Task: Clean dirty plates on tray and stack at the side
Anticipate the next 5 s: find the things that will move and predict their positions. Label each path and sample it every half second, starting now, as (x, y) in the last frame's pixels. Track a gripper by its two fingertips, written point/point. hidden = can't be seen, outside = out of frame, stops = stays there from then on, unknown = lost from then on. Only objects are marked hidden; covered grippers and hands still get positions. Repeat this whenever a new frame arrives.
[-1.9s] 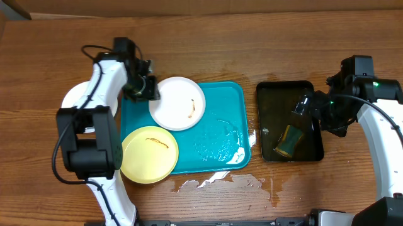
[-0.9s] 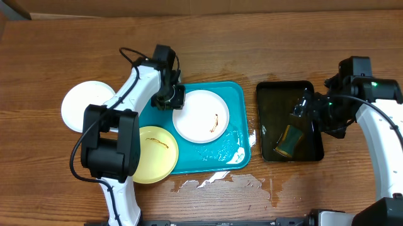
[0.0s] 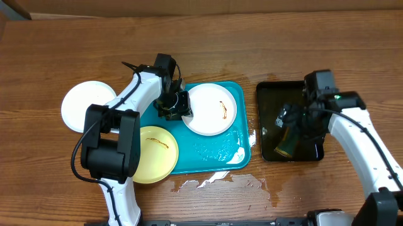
white plate with sauce streak: (210, 109) (210, 109) (210, 109) (210, 109) (210, 109) (211, 109) (214, 109) (216, 109) (216, 109) (217, 110) (219, 112)
green and yellow sponge: (289, 141) (289, 142) (288, 140) (287, 138) (287, 137) (286, 136) (286, 136) (287, 135) (288, 127) (288, 119) (287, 121)
robot's left gripper: (184, 118)/(193, 116) (184, 118)/(193, 116) (184, 118)/(193, 116) (182, 116)/(192, 115) (184, 114)/(195, 113) (184, 116)/(195, 114) (188, 114)/(199, 113) (189, 113)/(199, 112) (188, 112)/(198, 111) (184, 112)/(201, 110) (193, 113)/(193, 113)
robot's right gripper: (280, 124)/(305, 138) (289, 131)/(301, 141) (286, 123)/(302, 134) (285, 132)/(301, 142) (283, 136)/(297, 144) (280, 130)/(297, 139) (284, 132)/(298, 138) (289, 135)/(291, 136) (291, 118)/(292, 118) stops

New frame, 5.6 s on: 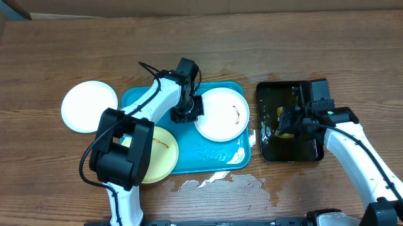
white plate with sauce streak: (222, 114) (216, 119) (210, 125) (209, 126) (213, 125) (214, 125) (216, 122) (217, 120) stops
green and yellow sponge: (285, 122) (284, 117) (282, 111) (246, 119) (227, 120) (225, 121) (224, 120) (224, 118) (224, 118) (227, 120) (229, 122)
robot's left gripper: (196, 121)/(196, 121) (182, 131)/(186, 131) (174, 128)/(187, 127) (179, 124)/(191, 123) (187, 124)/(193, 123) (187, 124)/(194, 122) (190, 124)/(192, 123) stops
robot's right gripper: (286, 122)/(286, 122) (286, 123)/(286, 123) (288, 116)/(288, 116) (244, 118)/(245, 118) (228, 120)/(228, 120) (221, 122)/(234, 117) (223, 129)/(237, 123) (226, 130)/(239, 124) (223, 122)/(238, 116) (229, 121)/(236, 117) (234, 130)/(235, 130)

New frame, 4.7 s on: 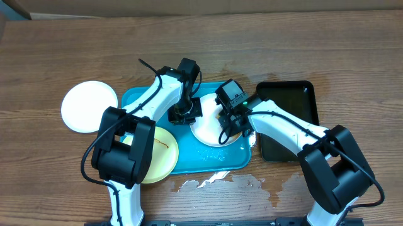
green and yellow sponge: (229, 122) (229, 122) (227, 114) (230, 108) (228, 106) (225, 105) (222, 102) (218, 101) (215, 101) stops
robot's right gripper: (233, 126)/(234, 126) (234, 125)/(235, 125) (235, 118)/(236, 118) (238, 114)/(238, 114) (235, 111)/(235, 111) (233, 109)/(233, 109) (228, 106)/(228, 106) (225, 106)/(225, 106) (220, 97)/(220, 97) (217, 102)/(217, 102) (221, 107)/(221, 107)

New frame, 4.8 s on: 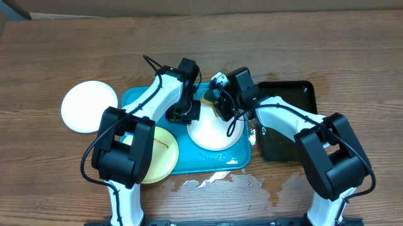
white plate with sauce streak: (215, 123) (215, 123) (217, 122) (210, 118) (203, 115) (199, 113) (199, 112) (199, 102) (195, 103) (200, 104) (213, 97)
green and yellow sponge: (212, 102) (217, 102) (221, 99) (246, 106) (271, 113) (291, 116) (296, 114) (293, 122) stops
robot's left gripper: (189, 124)/(189, 124) (189, 124)/(189, 124) (190, 123)/(190, 123) (185, 128)/(185, 128) (176, 111)/(176, 111) (174, 109)/(174, 109) (173, 109)/(173, 109) (174, 95)/(174, 95) (171, 98)/(171, 98) (180, 94)/(180, 94) (196, 92)/(196, 92)
robot's right gripper: (218, 105)/(218, 105) (227, 106)/(227, 106) (233, 101)/(233, 101) (256, 86)/(256, 86) (276, 114)/(276, 114) (295, 120)/(295, 120) (299, 118)/(301, 119) (298, 115)/(304, 118) (288, 109)/(315, 124) stops

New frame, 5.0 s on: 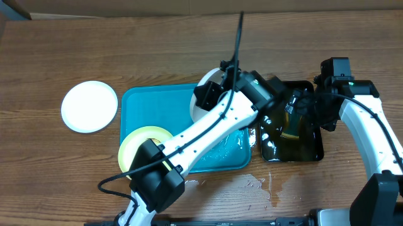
white plate with sauce streak: (213, 97) (227, 97) (217, 93) (127, 83) (75, 97) (89, 106) stops
robot's left gripper: (196, 92)/(196, 92) (211, 93)/(211, 93) (197, 90)/(197, 90) (98, 87)/(98, 87) (50, 113)/(50, 113) (67, 119)/(86, 104) (102, 130)/(122, 119) (106, 154)/(125, 143) (116, 164)/(125, 156) (115, 170)/(122, 163) (126, 168)/(130, 164)

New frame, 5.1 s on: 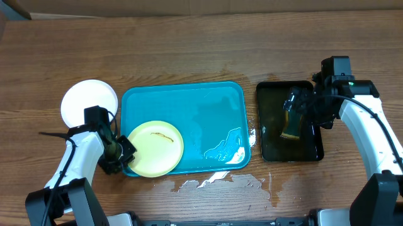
yellow plate: (154, 149) (166, 134) (183, 127) (184, 126) (184, 126) (184, 126) (184, 126) (184, 126) (184, 126) (184, 126) (188, 128)
robot's left gripper: (129, 164)/(132, 161) (139, 143)/(143, 141) (154, 134)/(157, 132) (162, 122)/(167, 120) (153, 116)/(167, 111) (146, 125)/(162, 120) (163, 132)/(179, 129) (152, 136)/(167, 132) (159, 142)/(169, 138) (161, 144)/(169, 140) (164, 141)/(164, 141)

